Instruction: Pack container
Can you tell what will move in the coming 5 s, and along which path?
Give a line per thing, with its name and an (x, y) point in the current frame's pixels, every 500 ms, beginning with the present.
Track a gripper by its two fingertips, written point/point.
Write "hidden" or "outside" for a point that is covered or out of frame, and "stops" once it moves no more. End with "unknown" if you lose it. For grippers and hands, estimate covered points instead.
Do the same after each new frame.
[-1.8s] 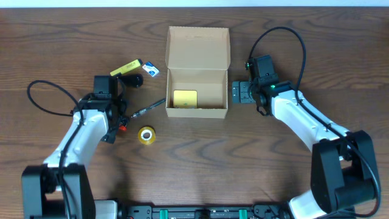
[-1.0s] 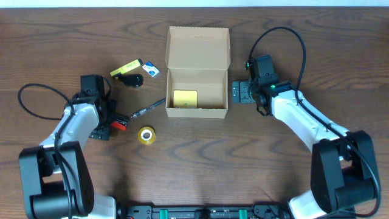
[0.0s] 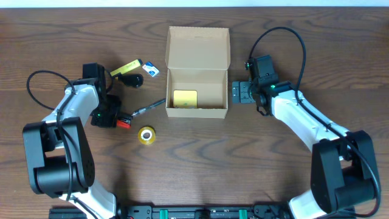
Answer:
red stapler: (118, 120) (121, 96) (125, 72) (149, 59) (181, 56) (194, 61) (195, 71) (197, 81) (197, 86) (196, 87) (192, 86)
left gripper: (114, 113)/(111, 125) (119, 88)/(116, 102) (123, 64)/(120, 79) (148, 50)/(144, 65) (180, 48)/(175, 62) (192, 54)/(189, 68) (192, 64)/(191, 78) (193, 74)/(193, 87) (194, 80)/(194, 92) stops

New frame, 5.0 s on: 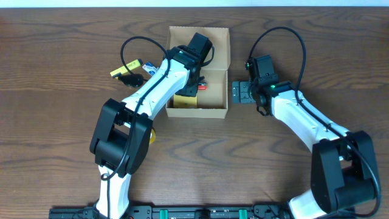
left gripper: (192, 80)/(191, 92) (193, 79)/(191, 91) (193, 79)/(191, 91) (193, 78)/(191, 92) (192, 76)/(190, 94) (189, 75)/(185, 93) (186, 74)/(180, 93) (176, 82)/(169, 101) (164, 92)/(155, 112) (158, 107)/(149, 127) (154, 123)/(145, 144)

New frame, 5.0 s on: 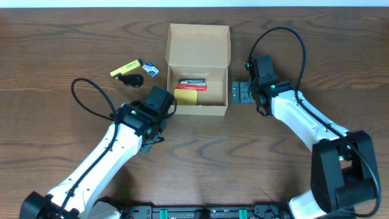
yellow tape roll: hidden hidden (146, 135) (146, 135) (146, 135) (146, 135) hidden hidden hidden (173, 59) hidden
left gripper: (154, 123)/(145, 144) (139, 128)/(155, 139) (136, 134)/(158, 134) (136, 133)/(160, 134) (136, 134)/(160, 134) (137, 134)/(159, 135) (137, 135)/(155, 135) (138, 114)/(157, 112) (140, 87)/(159, 83) (172, 67)/(191, 64) (191, 81)/(209, 80)

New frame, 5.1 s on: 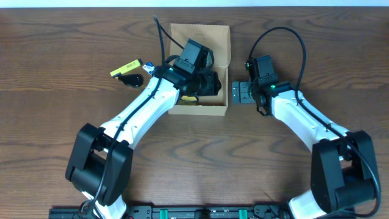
left gripper: (194, 84)/(213, 83) (200, 92)/(217, 90) (204, 94)/(220, 93) (205, 94)/(222, 93) (206, 94)/(223, 94) (205, 94)/(224, 94) (201, 91)/(220, 90) (170, 77)/(191, 74) (145, 69)/(165, 69) (139, 59)/(156, 68) (143, 60)/(160, 70)

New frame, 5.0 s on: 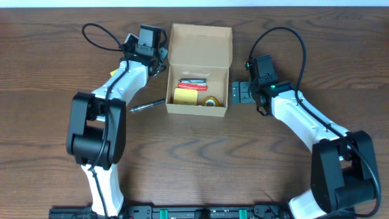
small blue and white staple box: (151, 69) (151, 69) (151, 69) (151, 69) hidden hidden (139, 79) stops
left gripper: (143, 60)/(160, 70) (142, 61)/(158, 72) (141, 62)/(158, 73) (142, 64)/(158, 75) (139, 67)/(154, 79) (133, 66)/(149, 78) (129, 64)/(147, 71) (128, 70)/(146, 72) (130, 72)/(148, 76) (131, 76)/(150, 78) (132, 77)/(148, 78)

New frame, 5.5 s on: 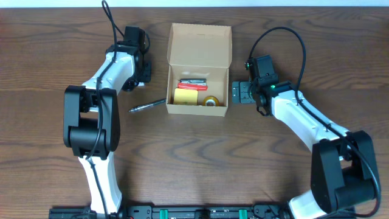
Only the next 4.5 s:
small blue and white staple box: (139, 79) (139, 79) (139, 79) (137, 70) hidden hidden hidden (210, 74) (216, 86) (213, 85)
left gripper: (132, 78)/(146, 78) (134, 78)/(145, 78) (134, 78)/(145, 78) (136, 62)/(147, 63) (158, 41)/(169, 44) (184, 54)/(195, 49) (194, 61)/(205, 59) (204, 68)/(215, 69) (211, 82)/(222, 83) (208, 83)/(219, 83)

